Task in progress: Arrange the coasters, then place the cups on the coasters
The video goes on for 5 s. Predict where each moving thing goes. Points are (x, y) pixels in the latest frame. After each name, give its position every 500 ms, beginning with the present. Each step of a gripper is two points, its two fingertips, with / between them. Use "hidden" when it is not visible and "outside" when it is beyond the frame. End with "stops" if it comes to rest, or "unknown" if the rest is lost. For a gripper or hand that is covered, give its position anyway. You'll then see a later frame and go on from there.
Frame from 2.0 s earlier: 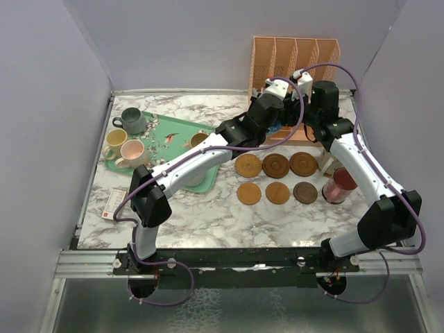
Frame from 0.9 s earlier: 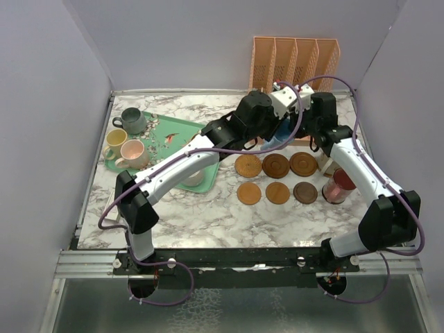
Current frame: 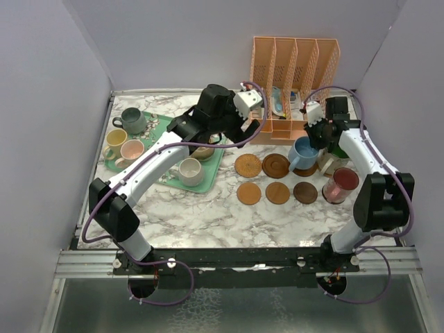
robot's left gripper: (238, 117)/(254, 136) (238, 119)/(252, 138) (239, 121)/(253, 140) (239, 121)/(253, 140) (240, 122)/(253, 141) (240, 124)/(253, 143) stops

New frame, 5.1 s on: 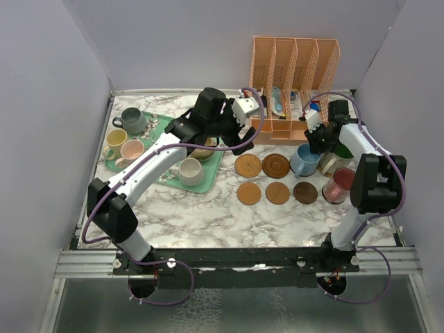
robot's right gripper: (311, 151)/(313, 150) (311, 148)/(314, 146) (311, 146)/(314, 143) (311, 144)/(317, 139) (302, 147)/(311, 138) (295, 159)/(304, 151) (295, 161)/(299, 157) (295, 161)/(298, 158) (296, 161)/(298, 159) (296, 161)/(298, 160) (295, 160)/(300, 156)

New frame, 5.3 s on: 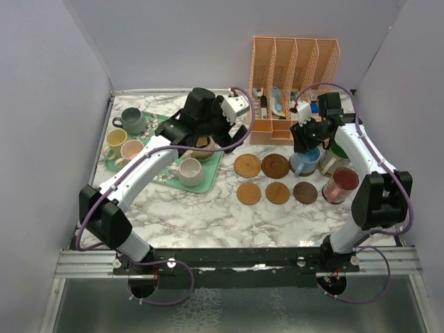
dark gray mug: (132, 121) hidden hidden (132, 121) (132, 121) (133, 121) (145, 126) (157, 131) (163, 133) stops
robot's left gripper: (228, 122)/(243, 142) (174, 114)/(194, 128) (117, 103)/(141, 108) (114, 104)/(134, 109) (117, 105)/(132, 110) (122, 114)/(133, 118) (132, 120)/(141, 123) (152, 127)/(162, 130) (151, 121)/(161, 127) (156, 123)/(160, 126) (157, 123)/(158, 124)
robot's right gripper: (295, 150)/(302, 144) (291, 142)/(299, 136) (290, 142)/(297, 134) (289, 144)/(296, 137) (288, 146)/(295, 139) stops

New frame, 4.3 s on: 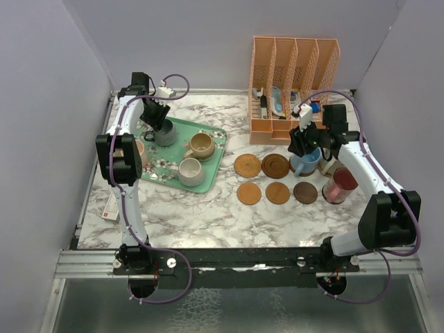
dark gray mug: (164, 133) (164, 132) (164, 131) (193, 122) (228, 115) (247, 111) hidden hidden hidden (265, 128) (267, 134)
robot's left gripper: (154, 124)/(160, 128) (157, 123)/(159, 124) (158, 122)/(159, 123) (173, 100)/(175, 101) (222, 104)/(223, 105) (238, 106)/(240, 107) (239, 110)/(241, 110) (241, 113)/(242, 114) (246, 115)/(248, 116) (255, 120)/(258, 121) (274, 123)/(278, 125)
robot's right gripper: (289, 149)/(296, 142) (289, 149)/(296, 142) (287, 137)/(297, 129) (271, 126)/(285, 112) (258, 112)/(272, 98) (255, 116)/(268, 106) (259, 112)/(270, 107) (259, 115)/(268, 112) (263, 118)/(268, 116) (267, 123)/(272, 122) (272, 127)/(276, 126)

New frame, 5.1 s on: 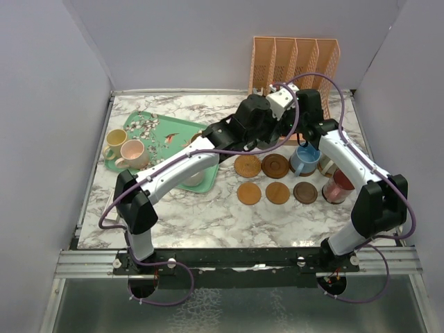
dark gray mug: (268, 135) (279, 146) (301, 176) (306, 188) stops
robot's left gripper: (272, 123)/(277, 126) (233, 121)/(244, 134) (208, 118)/(225, 138) (210, 122)/(226, 142) (212, 123)/(227, 143) (213, 124)/(228, 144) (214, 124)/(229, 145) (215, 126)/(229, 147) stops
robot's right gripper: (274, 127)/(277, 126) (288, 137)/(291, 136) (310, 165)/(313, 164) (314, 178)/(316, 177) (316, 177)/(318, 176) (316, 176)/(317, 175) (317, 176)/(319, 174) (314, 176)/(316, 174) stops

